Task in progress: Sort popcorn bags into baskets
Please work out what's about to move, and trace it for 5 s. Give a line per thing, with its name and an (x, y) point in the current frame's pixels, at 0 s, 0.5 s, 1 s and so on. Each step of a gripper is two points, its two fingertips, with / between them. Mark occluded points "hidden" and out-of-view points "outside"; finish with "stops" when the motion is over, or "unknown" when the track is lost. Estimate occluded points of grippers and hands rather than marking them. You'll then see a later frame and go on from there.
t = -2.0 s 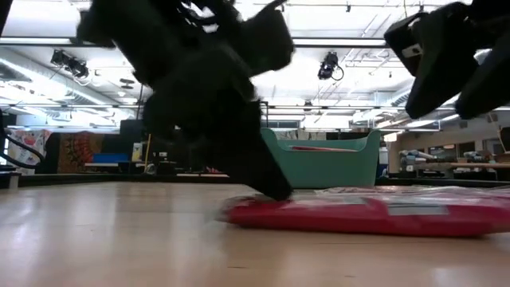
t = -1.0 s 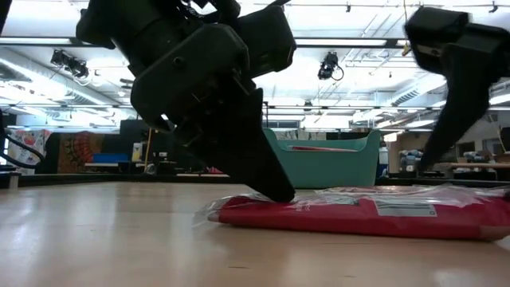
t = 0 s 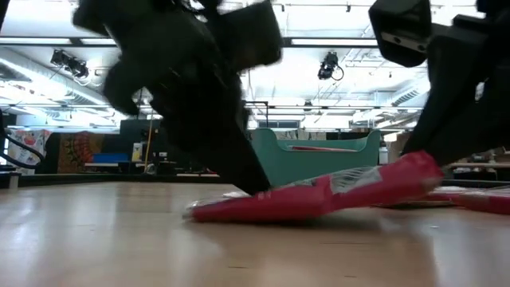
red popcorn bag: (319, 194) (317, 134) (318, 126) (321, 112) (322, 108) (329, 102) (340, 108) (359, 102) (344, 96) (321, 90) (309, 119)
robot's left gripper: (269, 193)/(268, 197) (250, 121)/(241, 119) (248, 142)/(243, 153) (246, 155)/(245, 158) (249, 152)/(249, 151) (259, 131)/(259, 129) (267, 122)/(268, 119) (244, 64)/(248, 61) (255, 49)/(256, 41) (242, 69)/(237, 58) (241, 68)/(235, 56)
robot's right gripper: (401, 174)/(399, 172) (376, 87)/(375, 87) (359, 71)/(358, 71) (367, 35)/(352, 48) outside/(348, 12) (375, 39)/(347, 60) (372, 76)/(367, 78) (394, 81)/(390, 82) (351, 55)/(350, 57) (323, 65)/(323, 67) (318, 103)/(319, 105)

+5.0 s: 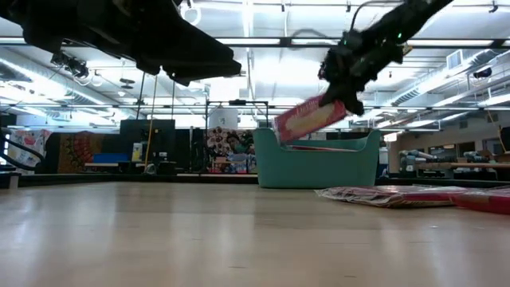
red popcorn bag: (309, 119) (316, 136) (304, 147) (304, 147) (304, 147) (304, 147) hidden hidden hidden hidden hidden
red popcorn bag: (394, 196) (394, 196) (394, 196) (394, 196) (394, 196) (394, 196) (394, 196) (389, 196) (381, 196) (375, 195) (378, 188)
robot's left gripper: (241, 68)/(235, 56) (241, 68)/(236, 57) (241, 69)/(237, 58) (241, 72)/(240, 64) (257, 97)/(259, 89) (334, 122)/(343, 118) (375, 153)/(389, 151) (359, 189)/(371, 193) (342, 208)/(353, 213) (338, 200)/(349, 202) (334, 171)/(342, 169)
robot's right gripper: (318, 103)/(319, 105) (325, 119)/(329, 127) (344, 101)/(349, 106) (355, 96)/(354, 105) (409, 111)/(400, 120) (465, 148)/(453, 151) (427, 112)/(419, 111) (440, 156)/(418, 147) (426, 196)/(403, 177) (418, 204)/(398, 183) (403, 197)/(401, 195)

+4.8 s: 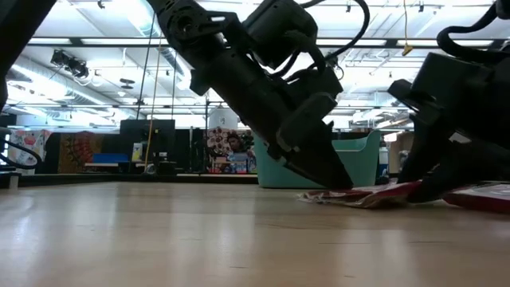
red popcorn bag: (375, 195) (383, 177) (369, 124) (347, 100) (323, 117) (315, 134) (308, 141) stops
red popcorn bag: (486, 199) (486, 199) (486, 199) (486, 199) (486, 199) (486, 199) (486, 199) (486, 199) (486, 199) (477, 200) (457, 202)
robot's left gripper: (339, 199)/(350, 200) (312, 139)/(318, 139) (295, 113)/(300, 107) (269, 91)/(270, 82) (265, 97)/(265, 86) (248, 86)/(246, 75) (244, 94)/(243, 83) (244, 93)/(244, 82) (243, 96)/(243, 85) (244, 95)/(244, 84) (245, 92)/(245, 80)
robot's right gripper: (407, 201)/(396, 190) (406, 173)/(404, 171) (392, 109)/(391, 107) (354, 94)/(353, 92) (328, 115)/(327, 113) (316, 130)/(315, 126) (321, 115)/(318, 106) (381, 109)/(375, 106) outside outside (372, 144)/(360, 149)

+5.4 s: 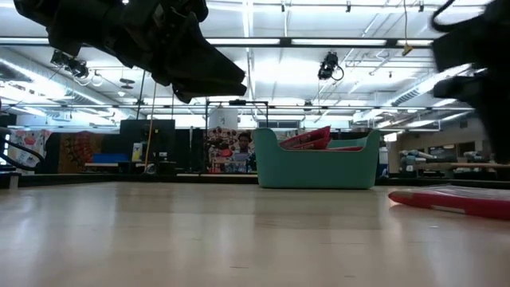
red popcorn bag: (457, 202) (457, 202) (452, 204) (452, 204) (452, 204) (450, 204) (440, 195) (402, 152) (371, 118) (360, 121) (327, 110)
robot's left gripper: (246, 90)/(246, 78) (247, 90)/(247, 77) (273, 95)/(277, 84) (282, 112)/(287, 103) (282, 115)/(286, 107) (283, 115)/(288, 107) (283, 116)/(287, 108) (311, 90)/(315, 87) (338, 107)/(353, 106) (342, 107)/(347, 107) (307, 95)/(309, 95)
robot's right gripper: outside/(505, 164) outside outside/(473, 178) outside outside outside outside (487, 65)/(487, 65) (420, 45)/(420, 45) (421, 37)/(419, 38) (426, 13)/(421, 17)

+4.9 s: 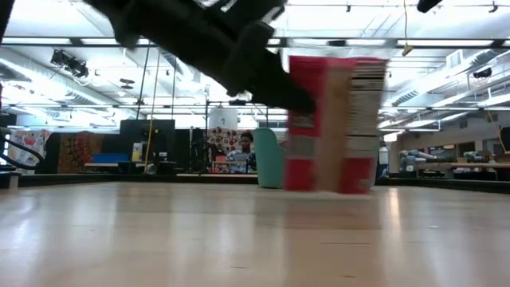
red popcorn bag: (334, 124) (311, 77) (306, 71) (295, 94) (297, 114) (300, 128) (312, 131) (304, 139) stops
robot's left gripper: (320, 107)/(322, 107) (300, 65)/(303, 64) (300, 52)/(303, 51) (292, 80)/(295, 80) (293, 103)/(296, 104) (294, 119)/(297, 120) (315, 122)/(325, 121) (318, 127)/(333, 127) (323, 114)/(337, 110) (329, 100)/(338, 98) (298, 84)/(305, 82)
robot's right gripper: (431, 5)/(425, 11) (432, 54)/(427, 59) (401, 59)/(395, 64) (405, 70)/(399, 75) (398, 59)/(392, 65) (397, 50)/(391, 57) (396, 51)/(391, 58) (396, 51)/(391, 58) (390, 57)/(387, 65) (406, 50)/(401, 58) (417, 69)/(412, 76)

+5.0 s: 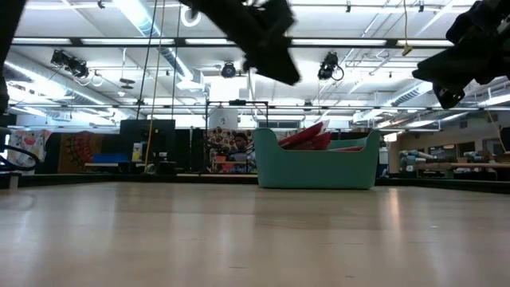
robot's left gripper: (298, 84)/(305, 82) (248, 76)/(253, 70) (207, 79)/(209, 70) (172, 90)/(171, 81) (158, 86)/(157, 81) (142, 86)/(140, 83) stops
robot's right gripper: (417, 69)/(412, 76) (410, 85)/(406, 91) (410, 87)/(406, 92) (409, 83)/(404, 88) stops

